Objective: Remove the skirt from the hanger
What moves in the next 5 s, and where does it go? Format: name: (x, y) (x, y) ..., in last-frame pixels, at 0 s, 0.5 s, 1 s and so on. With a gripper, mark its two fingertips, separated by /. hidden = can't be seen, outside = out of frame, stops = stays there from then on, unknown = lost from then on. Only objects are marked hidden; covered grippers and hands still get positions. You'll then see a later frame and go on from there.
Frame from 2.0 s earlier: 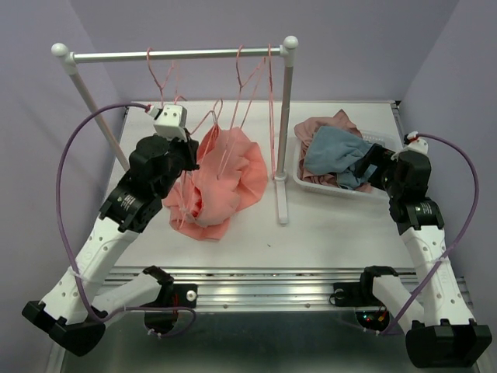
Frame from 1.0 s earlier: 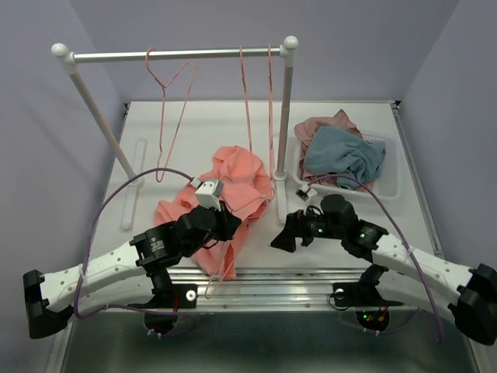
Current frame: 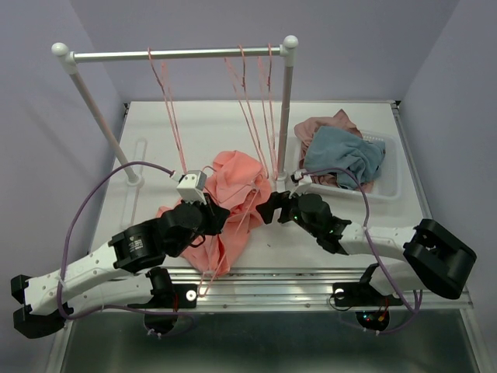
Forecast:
salmon pink skirt: (220, 211) (220, 211) (220, 213) (221, 214) (223, 212) (224, 211) (224, 211) (226, 223) (228, 224) (231, 221) (231, 221)
pink wire skirt hanger: (222, 220) (221, 220) (218, 222) (219, 223) (215, 227) (211, 229) (205, 225) (217, 204) (213, 193) (210, 180) (212, 177)
pink wire hanger: (170, 113) (172, 113) (163, 113) (169, 111) (161, 109) (164, 109) (162, 109) (162, 109) (166, 110) (161, 109) (162, 109)
robot's left gripper: (227, 210)/(227, 210) (226, 210)/(226, 210) (223, 212)/(223, 212) (220, 215)/(220, 215) (218, 223)/(218, 223) (219, 226)/(219, 226) (209, 218)/(209, 218) (217, 195)/(217, 195) (213, 184)/(213, 184) (211, 169)/(211, 169) (213, 163)/(213, 163)
robot's right gripper: (256, 205)/(277, 199) (251, 200)/(266, 195) (254, 196)/(255, 196) (261, 188)/(261, 188) (274, 179)/(274, 179) (276, 180)/(276, 180) (277, 189)/(277, 189) (263, 213)/(263, 213) (269, 225)/(270, 225) (262, 239)/(270, 224) (239, 264)/(240, 240)

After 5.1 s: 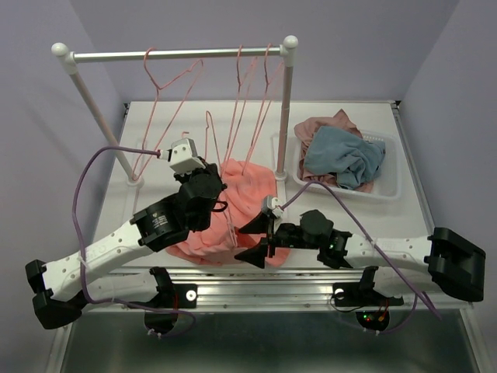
pink wire skirt hanger: (213, 176) (210, 175) (201, 169) (196, 166) (200, 174) (202, 180) (202, 146) (203, 107) (201, 85) (201, 87) (205, 96)
pink wire hanger: (238, 109) (241, 109) (241, 109) (241, 108) (241, 108) (244, 109) (247, 108) (250, 107) (250, 105) (252, 103) (258, 104)
pink wire hanger: (263, 107) (262, 106) (262, 106) (263, 107) (264, 108) (266, 108) (267, 108) (269, 107) (273, 103) stops
robot's left gripper: (213, 164)/(213, 164) (210, 164)/(210, 164) (204, 161)/(204, 161) (195, 157)/(195, 157) (198, 160)/(198, 160) (202, 170)/(202, 170) (201, 135)/(201, 135) (200, 91)/(200, 91) (200, 69)/(200, 69) (202, 70)/(202, 70) (206, 84)/(206, 84)
robot's right gripper: (234, 258)/(237, 233) (224, 248)/(226, 238) (228, 244)/(228, 244) (233, 254)/(233, 254) (244, 243)/(244, 243) (253, 241)/(253, 241) (261, 238)/(261, 238) (262, 238)/(263, 238) (265, 239)/(265, 239) stops

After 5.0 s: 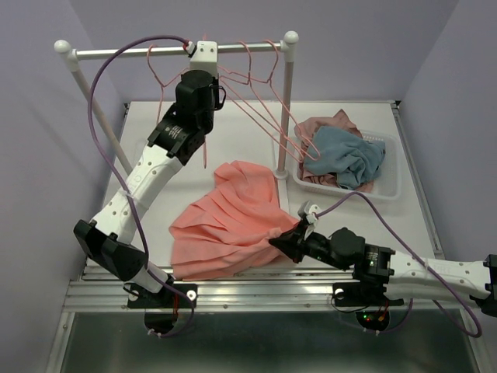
salmon pink skirt: (231, 225) (231, 225) (231, 225) (231, 225) (231, 225) (231, 225) (240, 223) (292, 202) (358, 153) (308, 127) (345, 121)
pink wire skirt hanger: (205, 96) (199, 93) (200, 97) (200, 98) (204, 91) (210, 103) (210, 111) (207, 105) stops
pink wire hanger: (259, 103) (243, 106) (252, 107) (242, 107) (242, 108) (240, 106) (242, 106) (239, 106) (239, 106) (242, 105) (237, 99)
pink wire hanger: (274, 101) (275, 103) (272, 106) (268, 107) (266, 107) (265, 106) (266, 105) (264, 105) (262, 105) (264, 103) (270, 92)
robot's left gripper: (206, 83)/(206, 83) (200, 79)/(200, 79) (202, 84)/(202, 85) (203, 88)/(203, 89) (205, 79)/(205, 79) (208, 88)/(213, 89) (186, 91)/(220, 92) (184, 128)/(213, 130) (187, 167)/(212, 166) (182, 179)/(207, 176) (184, 182)/(209, 178)
robot's right gripper: (269, 239)/(269, 238) (269, 237)/(269, 237) (267, 237)/(267, 236) (267, 236)/(267, 236) (267, 236)/(267, 236) (268, 235)/(268, 235) (272, 227)/(273, 227) (332, 155)/(332, 155) (371, 58)/(372, 58) (347, 24)/(348, 24) outside

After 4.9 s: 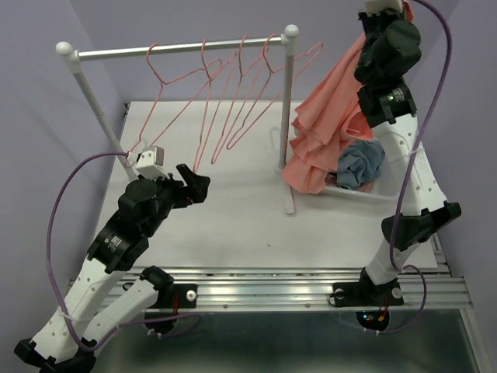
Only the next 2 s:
salmon pink skirt: (335, 120) (382, 124) (378, 144) (372, 146) (371, 148)
pink wire skirt hanger: (211, 105) (196, 101) (207, 99) (211, 104) (214, 105)
pink wire hanger: (237, 99) (237, 100) (244, 99) (242, 100) (247, 101)
pink wire hanger: (272, 90) (262, 99) (268, 98) (265, 99) (269, 98)
robot's left gripper: (183, 182)/(209, 178) (183, 182)/(208, 178) (182, 188)/(207, 183) (180, 191)/(205, 186) (168, 205)/(193, 194)
robot's right gripper: (400, 3)/(401, 3) (398, 44)/(398, 44) (372, 123)/(372, 124) (331, 168)/(332, 169) (329, 153)/(352, 164)

